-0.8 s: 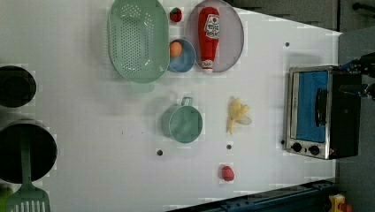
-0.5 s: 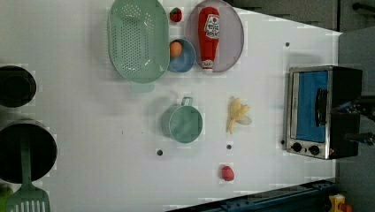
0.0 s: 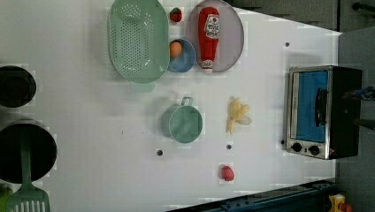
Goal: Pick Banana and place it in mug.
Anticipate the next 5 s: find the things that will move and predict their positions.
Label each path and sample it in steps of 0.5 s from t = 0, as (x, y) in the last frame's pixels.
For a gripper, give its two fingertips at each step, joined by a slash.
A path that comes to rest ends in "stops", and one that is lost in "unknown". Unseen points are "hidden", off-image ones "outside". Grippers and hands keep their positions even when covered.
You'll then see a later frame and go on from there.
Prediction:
peeled yellow toy banana: (238, 114) (238, 114) (238, 114) (238, 114) (242, 112) (255, 106) (293, 95) (302, 93) (255, 109) (218, 120) (198, 121)
black robot gripper: (343, 95)/(354, 122) (289, 103)/(294, 114) (251, 108)/(252, 110) (236, 114)/(236, 116) (230, 116)/(232, 119) (242, 110)/(244, 113) (277, 101)/(278, 103) (284, 99)/(285, 102) (237, 115)/(237, 118) (204, 124)/(205, 126) (197, 120)/(200, 120)

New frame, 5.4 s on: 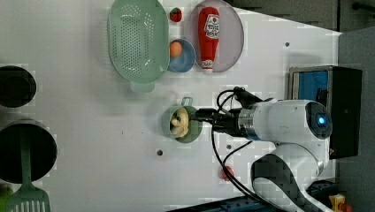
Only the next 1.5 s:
black robot gripper: (191, 118)/(196, 115) (260, 103)/(270, 113) (350, 84)/(366, 112) outside

